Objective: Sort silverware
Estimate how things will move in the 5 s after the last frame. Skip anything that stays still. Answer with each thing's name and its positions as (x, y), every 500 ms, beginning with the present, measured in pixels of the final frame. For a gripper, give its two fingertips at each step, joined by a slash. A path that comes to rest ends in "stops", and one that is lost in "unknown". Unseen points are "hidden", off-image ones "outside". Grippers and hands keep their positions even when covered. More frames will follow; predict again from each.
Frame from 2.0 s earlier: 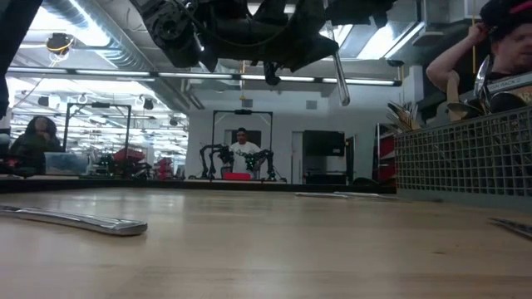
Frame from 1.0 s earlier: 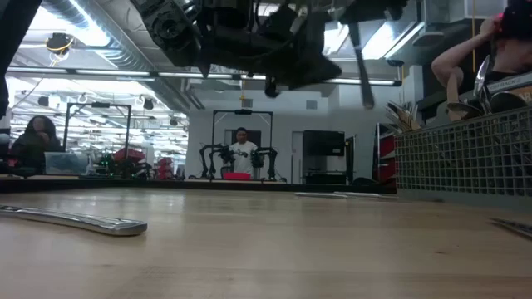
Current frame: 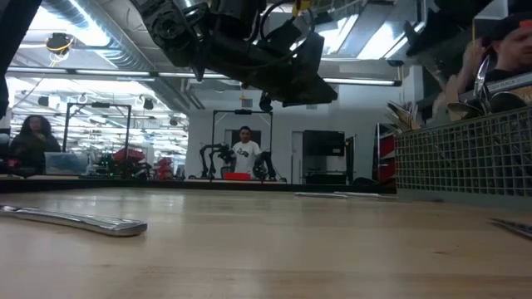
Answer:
silver table knife: (436, 83) (447, 98) (443, 124) (447, 143) stops
silver table knife: (43, 217) (43, 217) (43, 217) (43, 217) (43, 217) (43, 217) (43, 217) (47, 217) (55, 216) (63, 213) (152, 178)
robot's left gripper: (333, 100)/(337, 98) (333, 100)/(337, 98) (332, 104)/(336, 101) (330, 101)/(334, 99) (233, 118)/(231, 115) (80, 145)/(70, 140) (40, 151)/(27, 146) (35, 205)/outside (49, 228)/(4, 239) (36, 233)/(29, 235) (144, 194)/(142, 193)
robot's right gripper: (408, 57)/(408, 57) (415, 72)/(415, 72) (415, 72)/(415, 72) (416, 74)/(418, 74) (395, 55)/(396, 58) (386, 33)/(385, 39) (385, 32)/(385, 39) (385, 32)/(385, 39) (385, 32)/(385, 39) (385, 32)/(385, 39) (389, 26)/(388, 35)

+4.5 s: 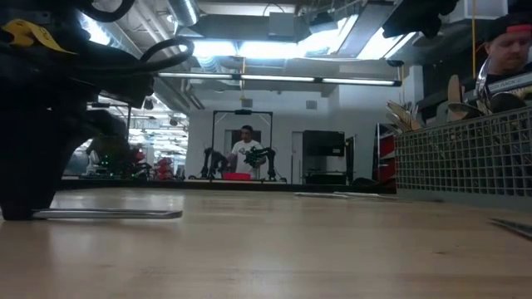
silver table knife: (63, 213) (152, 178) (241, 142) (268, 118) (268, 111) (270, 107) (270, 106) (271, 106) (270, 106) (269, 104) (286, 101)
robot's left gripper: (36, 233)/(29, 235) (144, 194)/(142, 193) (261, 147)/(262, 143) (284, 119)/(286, 114) (288, 109)/(289, 104) (288, 109)/(290, 103) (288, 110)/(290, 103) (288, 109)/(290, 103) (289, 109)/(290, 102) (288, 111)/(290, 102) (298, 107)/(297, 90)
robot's right gripper: (385, 32)/(385, 39) (389, 26)/(388, 35) (396, 21)/(391, 30) (372, 56)/(363, 57) (332, 89)/(326, 86) (329, 87)/(323, 84) (329, 71)/(321, 71) (327, 95)/(319, 91) (327, 107)/(319, 102) (326, 113)/(324, 112) (346, 119)/(344, 118)

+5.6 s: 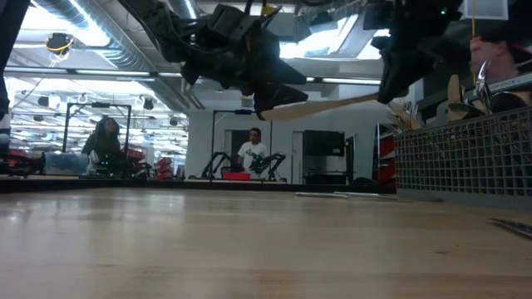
silver table knife: (329, 105) (349, 100) (359, 76) (358, 40) (351, 28) (342, 17) (337, 10) (338, 9) (338, 10) (346, 17) (342, 36)
robot's left gripper: (308, 99)/(306, 84) (314, 73)/(313, 62) (304, 64)/(305, 54) (308, 58)/(309, 50) (325, 43)/(325, 34) (314, 31)/(316, 20) (312, 12)/(313, 1) (311, 3)/outside outside (316, 7)/(316, 7) (319, 17)/(319, 17)
robot's right gripper: (382, 107)/(381, 107) (407, 100)/(405, 100) (402, 80)/(401, 79) (400, 48)/(401, 48) (393, 41)/(393, 41) (382, 31)/(382, 31) (380, 28)/(380, 29) (380, 27)/(380, 28) (381, 27)/(381, 28) (381, 25)/(381, 27) (381, 22)/(380, 28)

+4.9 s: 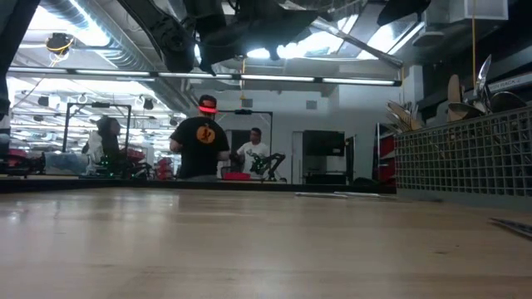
silver table knife: (341, 34) (354, 46) (384, 62) (394, 81) (395, 77) (396, 75) (398, 72) (408, 58) (418, 60) (417, 74) (422, 85)
robot's left gripper: (318, 17)/(318, 17) (333, 15)/(333, 15) (367, 34)/(367, 34) (375, 48)/(375, 48) (381, 38)/(381, 38) (380, 40)/(380, 40) (372, 52)/(378, 48) (365, 86)/(370, 82) (363, 92)/(368, 89) (363, 93)/(367, 89) (363, 96)/(367, 93)
robot's right gripper: (382, 23)/(381, 27) (377, 1)/(378, 7) (364, 16)/(362, 24) (349, 32)/(348, 35) (347, 35)/(345, 38) (346, 36)/(346, 36) (351, 40)/(351, 40) (372, 27)/(372, 27) (381, 27)/(381, 27) (383, 46)/(383, 46) (390, 51)/(390, 51)

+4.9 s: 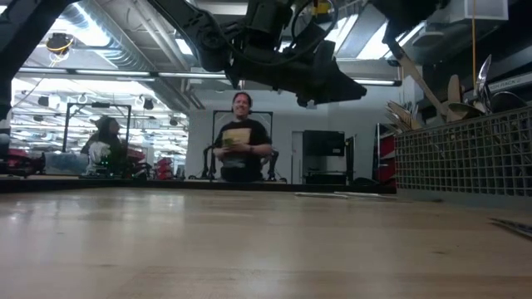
silver table knife: (418, 79) (437, 107) (439, 140) (437, 145) stops
silver utensil: (524, 229) (524, 229) (524, 229) (524, 229) (524, 229) (524, 229) (524, 229) (524, 240) (524, 254) (524, 267) (511, 258)
robot's left gripper: (362, 96)/(367, 93) (362, 97)/(367, 94) (362, 99)/(366, 96) (364, 98)/(369, 94) (357, 101)/(361, 96) (330, 121)/(330, 116) (327, 111)/(325, 104) (304, 107)/(298, 97) (298, 101)/(291, 91) (298, 102)/(291, 91) (301, 103)/(297, 96)
robot's right gripper: (385, 46)/(385, 46) (413, 75)/(413, 75) (425, 103)/(427, 103) (424, 101)/(427, 101) (409, 49)/(409, 52) (436, 0)/(430, 8) (508, 41)/(479, 62) outside outside outside outside

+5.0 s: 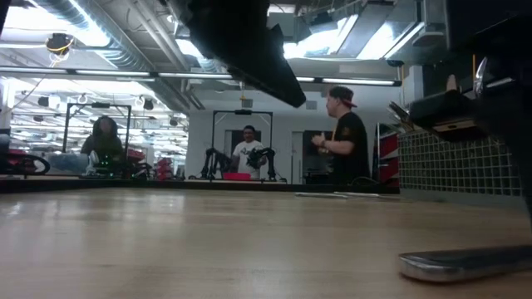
silver utensil: (511, 258) (395, 172) (378, 75) (369, 47) (365, 36) (370, 23) (350, 17) (329, 12) (326, 11) (321, 15) (322, 14)
robot's left gripper: (301, 103)/(297, 96) (260, 67)/(254, 57) (234, 42)/(230, 36) (253, 74)/(252, 71) (285, 53)/(288, 46) (305, 28)/(310, 18) (306, 30)/(311, 18) (311, 14)/(315, 1) (313, 12)/outside (322, 12)/outside (319, 9)/outside
robot's right gripper: outside (431, 187)/(422, 185) (402, 85)/(397, 84) (401, 33)/(397, 32) (381, 41)/(377, 39) (377, 41)/(372, 39) (340, 23)/(335, 20) (332, 19)/(327, 16) (330, 18)/(325, 14) stops

